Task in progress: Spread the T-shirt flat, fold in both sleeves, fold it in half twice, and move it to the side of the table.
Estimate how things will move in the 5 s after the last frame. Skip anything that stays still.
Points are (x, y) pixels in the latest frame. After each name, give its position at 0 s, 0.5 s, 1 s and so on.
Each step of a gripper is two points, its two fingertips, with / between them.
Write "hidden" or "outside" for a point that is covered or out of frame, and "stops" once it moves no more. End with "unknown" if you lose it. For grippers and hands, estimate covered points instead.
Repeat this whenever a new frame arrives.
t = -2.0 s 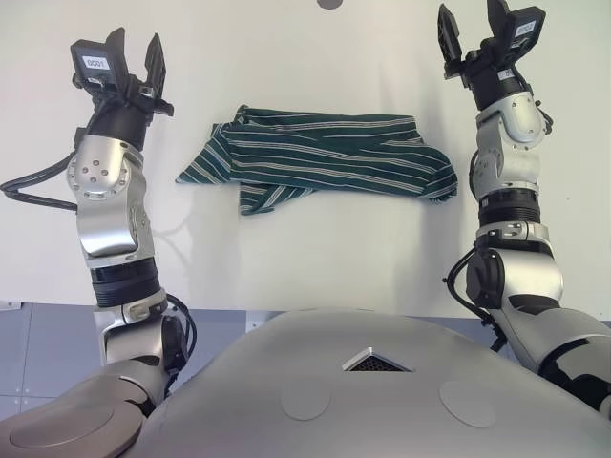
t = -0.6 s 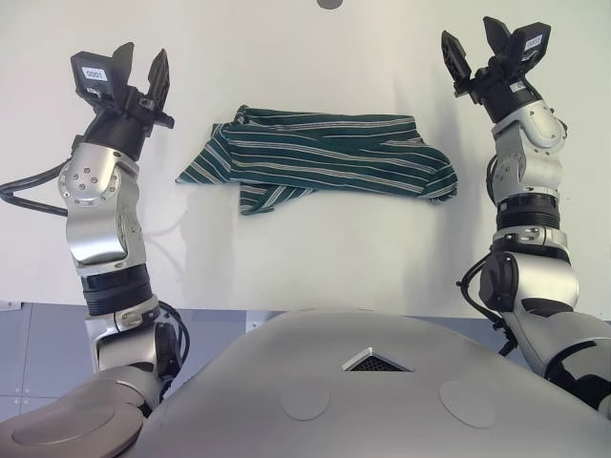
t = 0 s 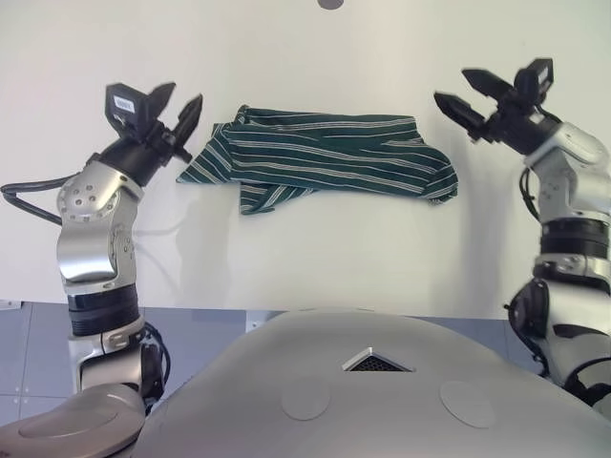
green striped T-shirt: (323, 156) (323, 156) (324, 156) (325, 143) (329, 79) (311, 23) (316, 20) (320, 34) (322, 87) (324, 139) (325, 155)
left gripper: (175, 83)/(201, 94) (192, 103)/(210, 112) (209, 124)/(219, 130) (222, 140)/(225, 144) outside outside outside outside outside (194, 227)/(199, 248) (197, 219)/(203, 242)
right gripper: (434, 93)/(462, 71) (434, 119)/(452, 103) (433, 145)/(442, 135) (442, 144)/(444, 138) (489, 34)/(489, 27) outside outside outside outside (456, 225)/(462, 203) (444, 240)/(445, 221)

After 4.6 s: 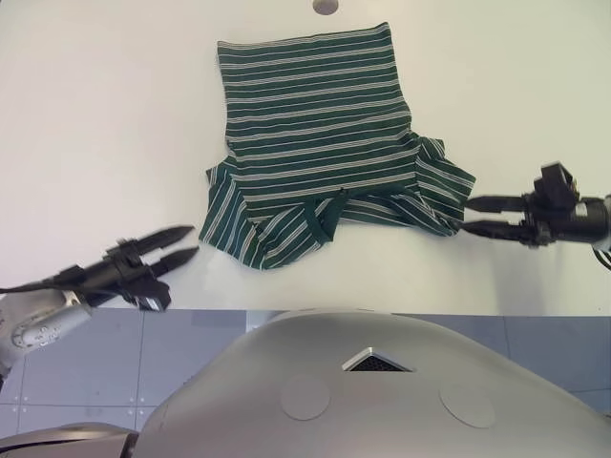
green striped T-shirt: (325, 150) (325, 157) (326, 163) (323, 169) (309, 171) (314, 167) (319, 163) (321, 162) (324, 161) (319, 160) (318, 159)
left gripper: (194, 227)/(199, 248) (197, 217)/(204, 241) (201, 207)/(209, 233) (195, 197)/(205, 225) (164, 189)/(170, 215) (176, 200)/(181, 215) (189, 211)/(192, 214) (223, 212)/(226, 215) (257, 214)/(261, 217) (218, 219)/(231, 238) (213, 231)/(228, 257)
right gripper: (456, 225)/(462, 203) (441, 244)/(441, 225) (426, 263)/(420, 248) (406, 250)/(398, 236) (382, 125)/(390, 109) (421, 68)/(434, 55) (460, 11)/(478, 0) (453, 103)/(464, 94) (446, 194)/(450, 188) (397, 199)/(400, 194) (393, 219)/(396, 207)

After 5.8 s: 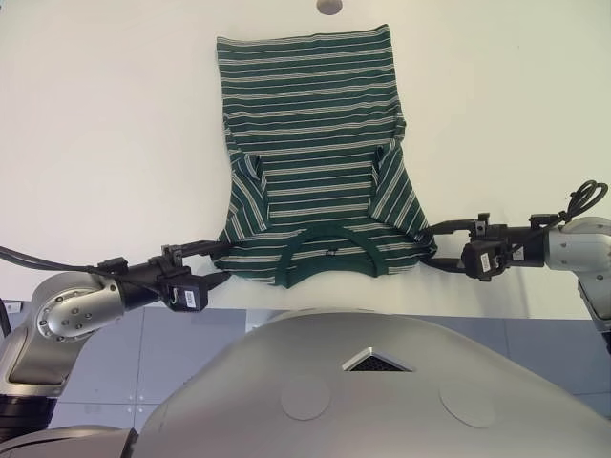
green striped T-shirt: (318, 159) (318, 159) (336, 144) (334, 116) (333, 114) (340, 129) (346, 144) (350, 153) stops
left gripper: (230, 245)/(231, 274) (228, 253)/(228, 262) (233, 155)/(233, 161) (237, 73)/(237, 78) (212, 44)/(227, 49) (198, 30)/(221, 40) (185, 15)/(215, 31) (236, 86)/(257, 117) (281, 195)/(282, 230) (288, 209)/(283, 236) (290, 215)/(288, 223)
right gripper: (420, 260)/(422, 231) (423, 251)/(424, 240) (450, 147)/(448, 140) (438, 66)/(437, 60) (428, 23)/(444, 4) (381, 95)/(390, 75) (334, 167)/(335, 146) (368, 204)/(366, 176) (402, 248)/(403, 216) (394, 253)/(393, 229) (402, 236)/(402, 229)

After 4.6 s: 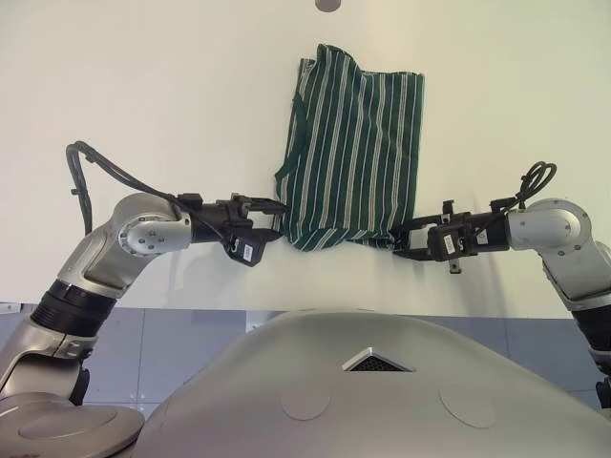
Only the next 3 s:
green striped T-shirt: (350, 153) (347, 159) (340, 159) (334, 140) (290, 112) (147, 87) (153, 86)
left gripper: (289, 208)/(284, 234) (288, 215)/(287, 222) (289, 174)/(291, 185) (304, 76)/(311, 95) (277, 109)/(284, 127) (122, 81)/(146, 84) (94, 6)/(124, 10)
right gripper: (392, 252)/(390, 229) (411, 229)/(410, 222) (432, 173)/(435, 165) (421, 87)/(435, 74) (434, 52)/(452, 41) (482, 37)/(504, 36) (515, 23)/(540, 26)

